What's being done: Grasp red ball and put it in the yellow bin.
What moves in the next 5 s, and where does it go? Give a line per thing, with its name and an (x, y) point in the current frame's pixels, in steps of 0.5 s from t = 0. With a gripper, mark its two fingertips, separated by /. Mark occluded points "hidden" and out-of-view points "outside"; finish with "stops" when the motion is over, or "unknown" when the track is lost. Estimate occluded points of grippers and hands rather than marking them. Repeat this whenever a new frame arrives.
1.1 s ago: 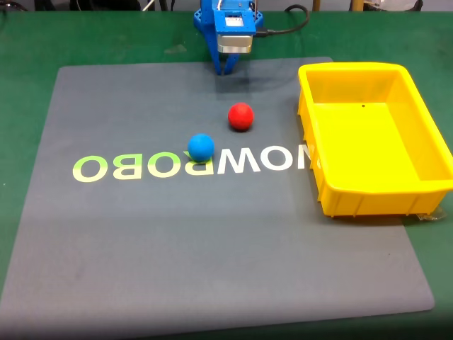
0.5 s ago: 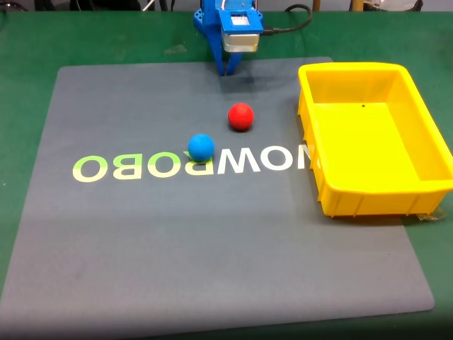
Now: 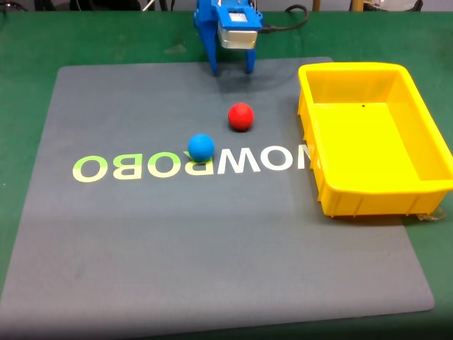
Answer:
red ball: (241, 116) (241, 116) (241, 116) (241, 116) (241, 116) (238, 116) (239, 110) (283, 82) (377, 40) (379, 74) (386, 123)
blue robot gripper: (215, 74)/(250, 72) (207, 81)/(246, 81) (209, 95)/(249, 94) (215, 113)/(255, 111) (220, 125)/(259, 122) (223, 130)/(255, 126) (227, 123)/(250, 121) (272, 97)/(296, 94) (372, 57)/(393, 50) (379, 62)/(412, 50) (363, 57)/(408, 40)

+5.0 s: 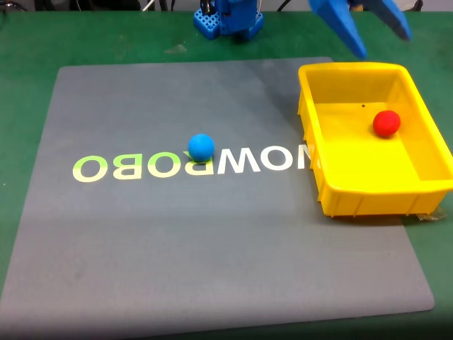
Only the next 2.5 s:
red ball: (386, 123) (389, 126) (391, 129) (394, 132) stops
blue robot gripper: (363, 57)/(408, 40) (317, 64)/(349, 51) (271, 70)/(290, 63) (225, 76)/(231, 75) stops

